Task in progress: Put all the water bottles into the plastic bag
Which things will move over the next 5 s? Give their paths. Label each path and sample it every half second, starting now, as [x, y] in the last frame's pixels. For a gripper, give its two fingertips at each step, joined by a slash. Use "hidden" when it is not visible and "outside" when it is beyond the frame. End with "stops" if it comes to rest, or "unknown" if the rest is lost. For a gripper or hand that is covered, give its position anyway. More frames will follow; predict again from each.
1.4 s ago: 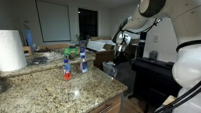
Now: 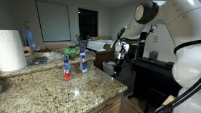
gripper: [117, 76]/[115, 76] [114, 66]/[111, 66] [99, 50]/[96, 51] [85, 48]/[80, 50] [85, 52]/[81, 53] [85, 57]/[80, 58] [83, 57]/[81, 57] [83, 57]/[82, 57] [82, 56]/[80, 57] [83, 55]/[79, 57] [85, 56]/[80, 58]

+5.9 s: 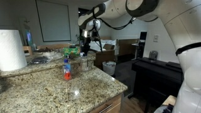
clear water bottle with blue label: [84, 63] [101, 54] [107, 60] [109, 68] hidden hidden hidden hidden hidden hidden hidden
gripper: [86, 56]/[84, 56] [102, 47]/[100, 48] [113, 52]/[112, 52] [113, 64]/[111, 64] [112, 71]/[110, 70] [114, 73]/[112, 72] [114, 70]/[110, 69] [105, 54]/[101, 54] [85, 47]/[81, 46] [71, 56]/[66, 55] [68, 60]/[63, 61]

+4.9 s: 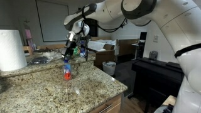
Fiji water bottle with red label: [67, 70] [67, 70] [76, 65] [85, 60] [107, 57] [115, 64] [109, 69] [107, 75] [110, 77] hidden hidden
gripper: [68, 60]/[63, 60] [67, 61]/[64, 62] [68, 61]/[67, 62] [84, 54]/[82, 54] [107, 51]/[106, 51] [116, 58]/[115, 58] [111, 64]/[109, 64] [108, 70]/[106, 69] [110, 71]/[108, 71] [114, 72]/[112, 72] [113, 72]/[110, 72]

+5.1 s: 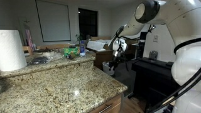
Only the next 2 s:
gripper: [113, 71]/[110, 71] [111, 60]/[107, 60] [107, 52]/[102, 52] [106, 51]/[100, 52] [110, 51]/[102, 53]

